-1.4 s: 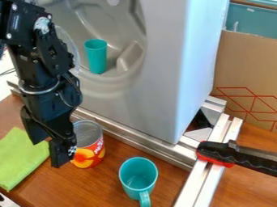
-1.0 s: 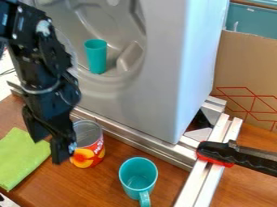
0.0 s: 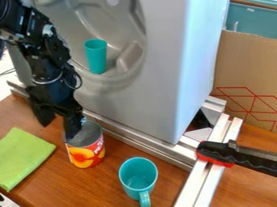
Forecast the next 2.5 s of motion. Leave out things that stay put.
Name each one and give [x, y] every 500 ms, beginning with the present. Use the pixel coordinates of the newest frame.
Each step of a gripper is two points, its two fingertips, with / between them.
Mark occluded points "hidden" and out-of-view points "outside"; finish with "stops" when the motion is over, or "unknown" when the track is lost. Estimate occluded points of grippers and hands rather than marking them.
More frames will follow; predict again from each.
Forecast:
can of peaches: [84, 144] [84, 144] [82, 149] [80, 166] [93, 183] [92, 201]
black robot gripper: [68, 140]/[45, 126] [76, 139]/[51, 128] [76, 144]/[50, 137] [72, 163]/[44, 156] [86, 183]/[57, 175] [84, 203]/[53, 192]

